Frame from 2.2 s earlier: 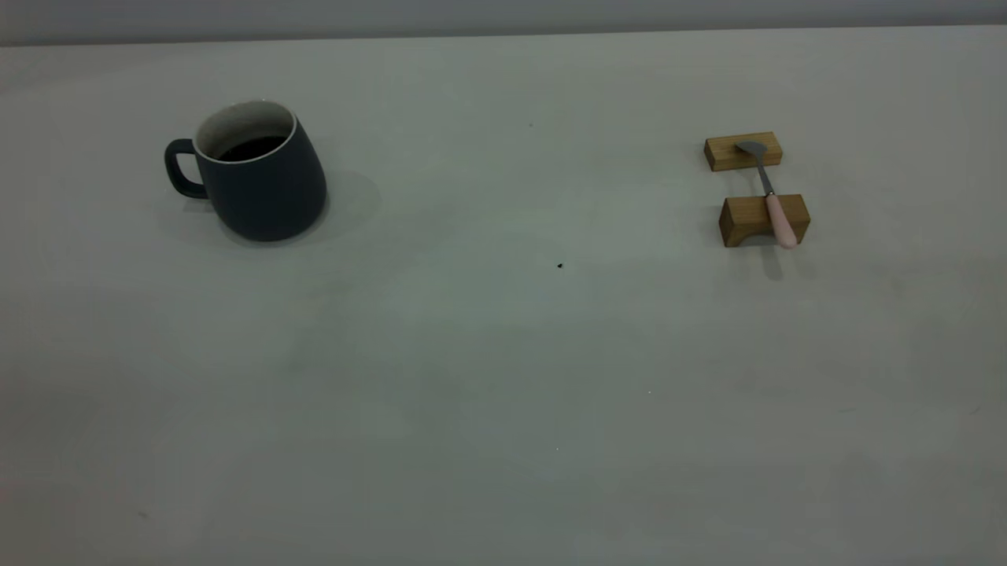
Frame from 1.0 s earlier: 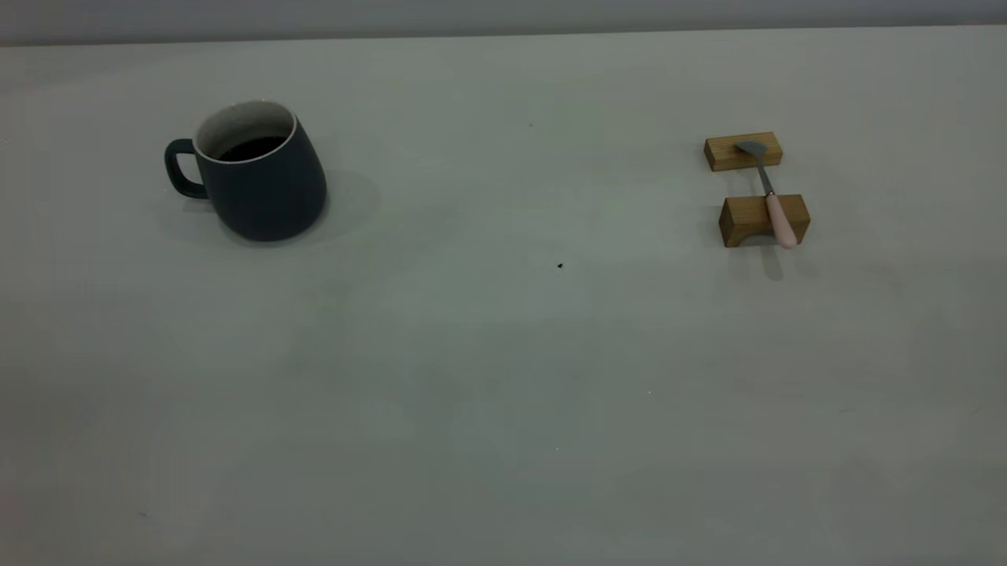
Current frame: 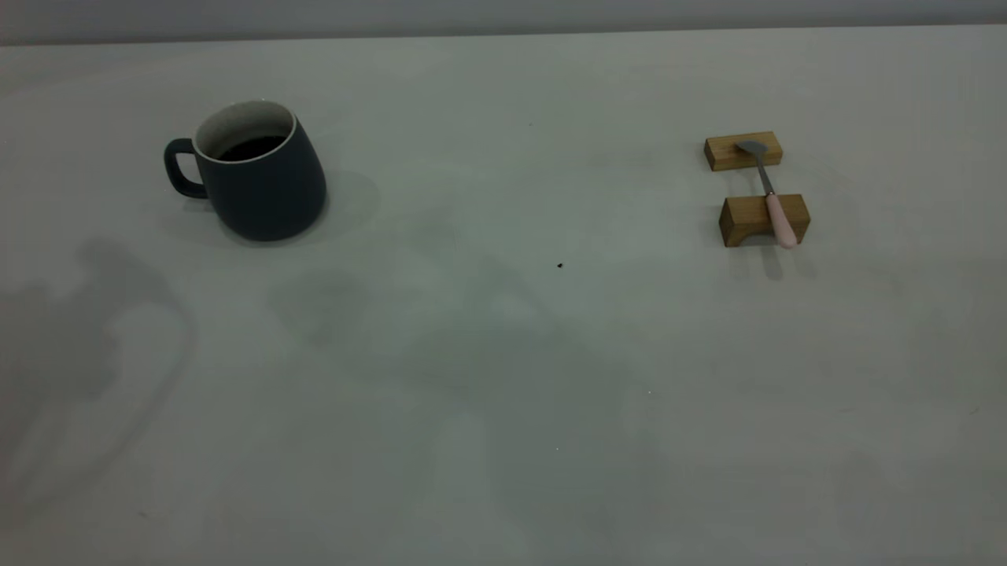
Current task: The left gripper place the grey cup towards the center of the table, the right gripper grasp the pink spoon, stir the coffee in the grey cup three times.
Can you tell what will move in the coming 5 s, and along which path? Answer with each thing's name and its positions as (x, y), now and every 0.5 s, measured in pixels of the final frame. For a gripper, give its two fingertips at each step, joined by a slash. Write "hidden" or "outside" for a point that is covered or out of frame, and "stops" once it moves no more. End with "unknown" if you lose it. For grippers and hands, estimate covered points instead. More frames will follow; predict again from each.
dark grey cup of coffee: (255, 171) (255, 171) (255, 171) (284, 171) (312, 171) (352, 176) (436, 199) (456, 207) stops
robot's left gripper: outside (85, 52)/(94, 109) (155, 95)/(149, 145) (188, 116)/(181, 163) (199, 127)/(195, 145) (288, 134)/(283, 152) (385, 156)/(379, 174) (391, 161)/(382, 187) (344, 61)/(347, 116) outside outside

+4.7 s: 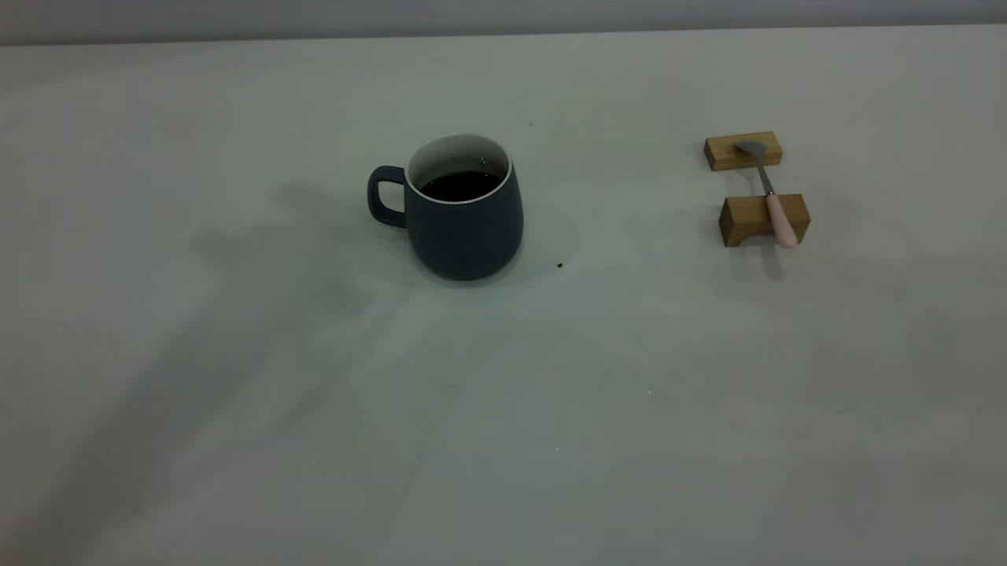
robot's right gripper: outside outside outside outside outside outside outside outside (849, 103)/(926, 96) (787, 212)/(850, 204) (772, 240)/(831, 230)

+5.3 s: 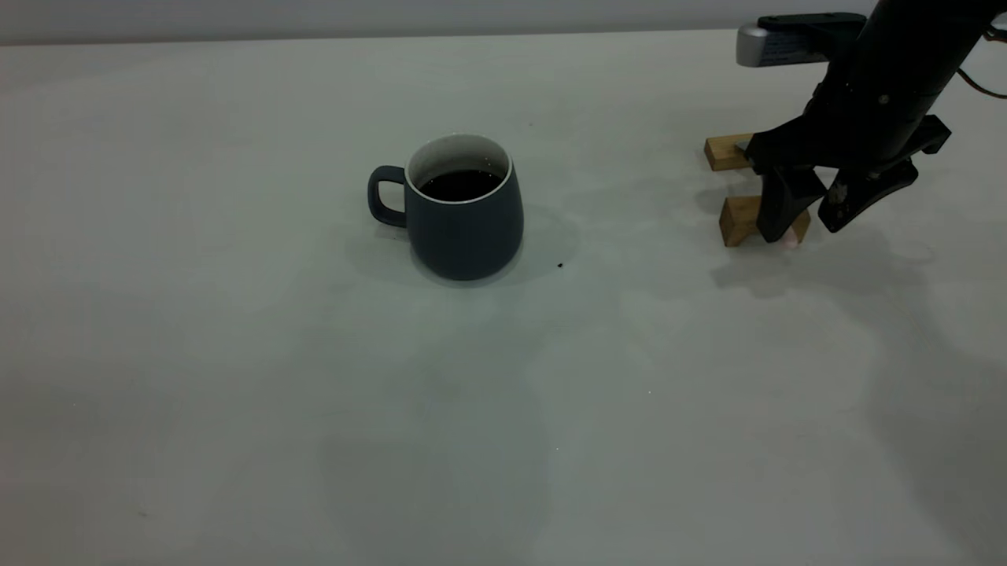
pink-handled spoon: (769, 195) (771, 195) (768, 171) hidden (458, 9) (457, 37) (455, 83) (452, 129) (447, 144) (440, 138) (435, 146)
robot's right gripper: (768, 231)/(827, 220) (767, 240)/(820, 230) (789, 210)/(803, 208) (651, 49)/(666, 65) outside outside (399, 41)/(399, 57) (422, 105)/(421, 119) (462, 89)/(462, 105) (418, 80)/(418, 96) (445, 94)/(446, 109)

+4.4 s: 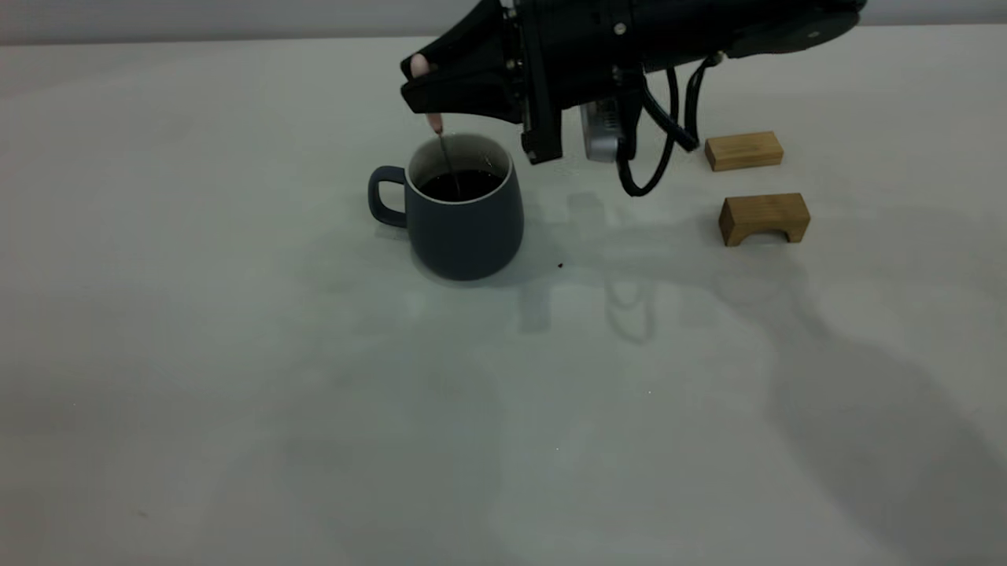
pink-handled spoon: (441, 137) (435, 145) (437, 155) (464, 172) (437, 148) (456, 167) (425, 175) (430, 184) stops
robot's right gripper: (416, 79)/(416, 95) (451, 89)/(451, 104) (414, 93)/(414, 109) (436, 117)/(438, 133) (405, 92)/(405, 109) (438, 129)/(442, 147) (407, 89)/(434, 179) (400, 66)/(436, 160) outside outside outside

